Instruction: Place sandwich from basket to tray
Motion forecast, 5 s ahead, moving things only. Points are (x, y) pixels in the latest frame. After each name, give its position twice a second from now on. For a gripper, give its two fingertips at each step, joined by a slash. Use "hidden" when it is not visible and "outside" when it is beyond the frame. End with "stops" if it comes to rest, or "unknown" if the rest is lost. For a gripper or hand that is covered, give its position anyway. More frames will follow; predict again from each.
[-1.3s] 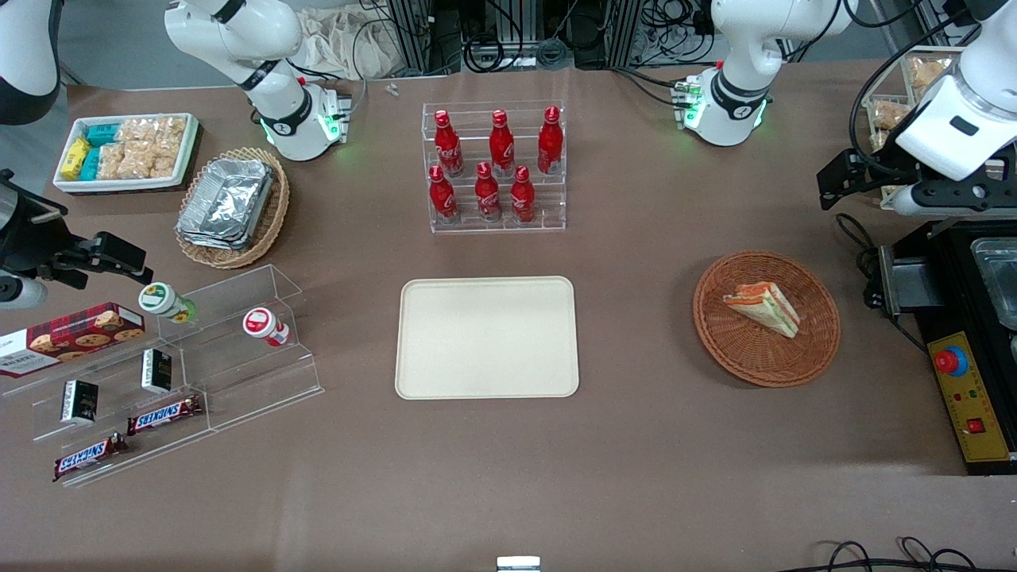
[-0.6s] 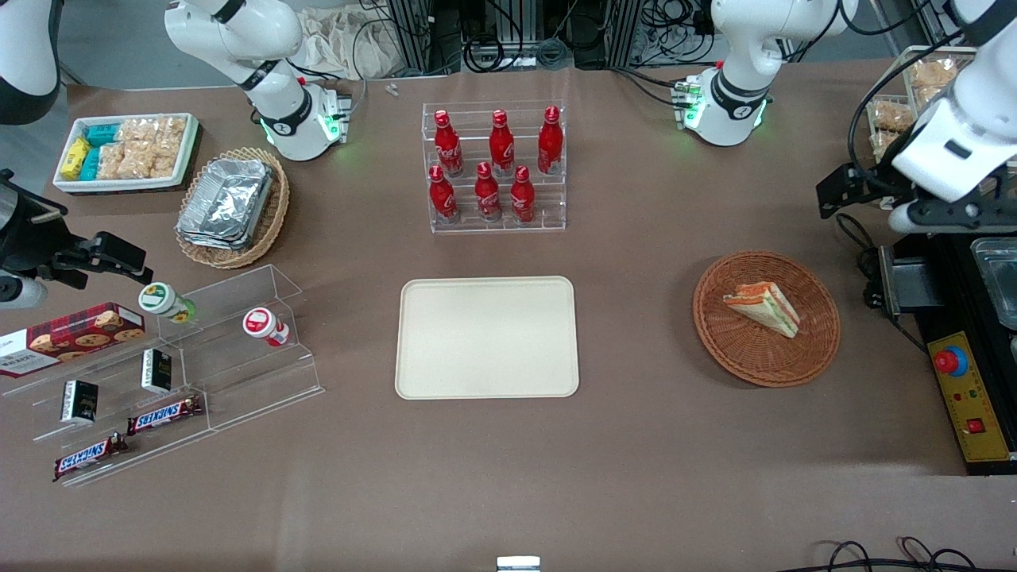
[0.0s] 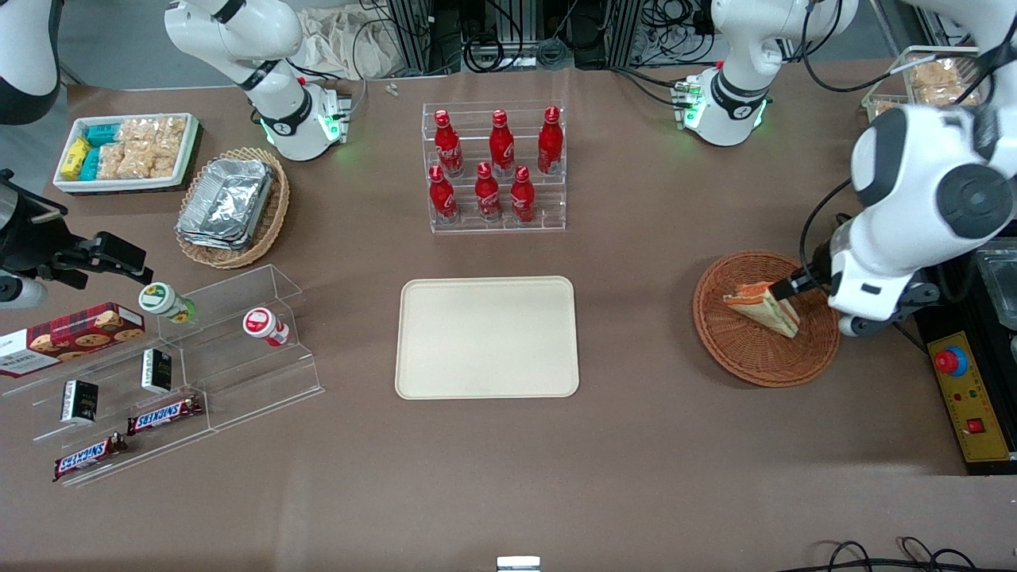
triangular sandwich: (764, 307) (764, 307) (764, 307) (768, 307) (773, 291) (675, 286) (586, 305) (561, 329) stops
gripper: (780, 294)/(825, 270) (769, 311)/(794, 277) (766, 319)/(785, 284) (763, 322)/(771, 306) (787, 286)/(795, 279) (660, 267)/(671, 265) (572, 284)/(582, 284) (549, 317)/(558, 318) (547, 321)/(560, 322) (530, 328)/(572, 330) (587, 304)/(643, 301)

